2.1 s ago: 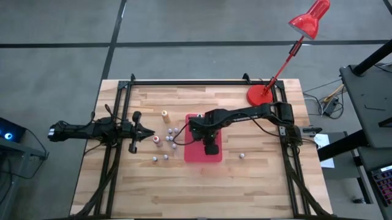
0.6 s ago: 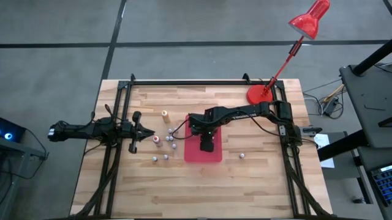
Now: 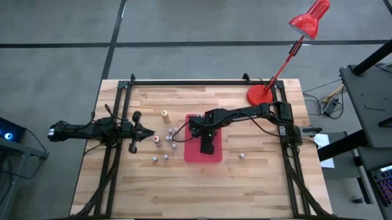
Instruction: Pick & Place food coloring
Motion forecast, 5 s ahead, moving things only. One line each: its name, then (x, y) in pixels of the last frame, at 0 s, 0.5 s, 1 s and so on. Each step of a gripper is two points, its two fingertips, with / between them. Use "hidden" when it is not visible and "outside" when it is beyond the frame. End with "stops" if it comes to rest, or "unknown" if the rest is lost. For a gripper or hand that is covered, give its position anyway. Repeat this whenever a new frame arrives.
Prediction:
robot's right gripper: (204, 143)/(204, 141) (203, 142)/(203, 140) (203, 140)/(203, 138) (204, 145)/(204, 143) (203, 147)/(203, 145) (204, 149)/(204, 146) (206, 150)/(206, 148) (206, 151)/(206, 149) (209, 152)/(209, 150) stops

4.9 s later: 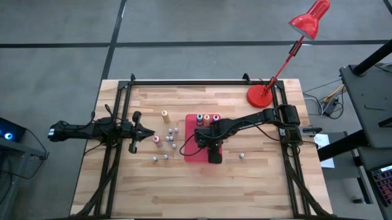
robot's right gripper: (210, 153)/(209, 149) (210, 153)/(209, 146) (215, 149)/(214, 141) (227, 153)/(225, 146) (237, 153)/(234, 145) (246, 154)/(241, 148) (248, 162)/(242, 156) (245, 163)/(239, 156) (245, 160)/(240, 154) stops

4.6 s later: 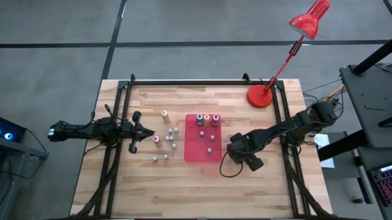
robot's right gripper: (244, 159)/(239, 153) (243, 159)/(240, 154) (242, 158)/(240, 156) (238, 156)/(237, 154) (229, 155)/(227, 153) (221, 153)/(220, 151) (219, 152)/(218, 150) (217, 153)/(215, 151) stops

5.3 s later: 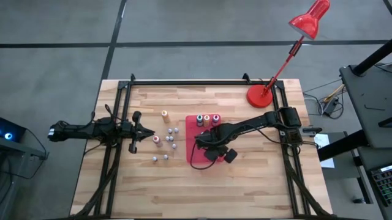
robot's right gripper: (217, 153)/(214, 150) (218, 150)/(216, 149) (218, 149)/(217, 148) (219, 143)/(219, 143) (222, 143)/(222, 143) (224, 140)/(224, 140) (226, 127)/(226, 127) (226, 116)/(226, 116) (234, 120)/(234, 120) (240, 118)/(240, 118) (246, 123)/(246, 123)

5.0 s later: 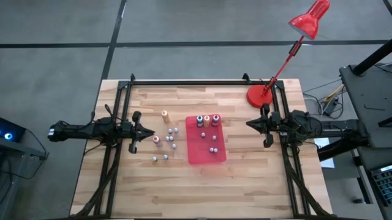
robot's right gripper: (246, 123)/(246, 123) (248, 126)/(248, 126) (249, 127)/(249, 127) (248, 132)/(248, 132) stops

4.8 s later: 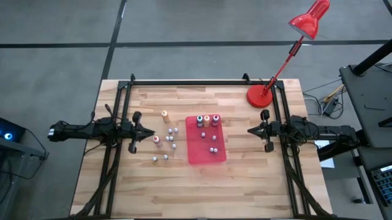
robot's left gripper: (155, 133)/(155, 133) (154, 132)/(154, 133) (150, 127)/(150, 127) (150, 119)/(150, 119) (158, 116)/(158, 116) (164, 105)/(164, 105) (160, 84)/(161, 84) (153, 74)/(153, 74) (147, 75)/(147, 75) (150, 79)/(150, 79) (156, 84)/(156, 84)

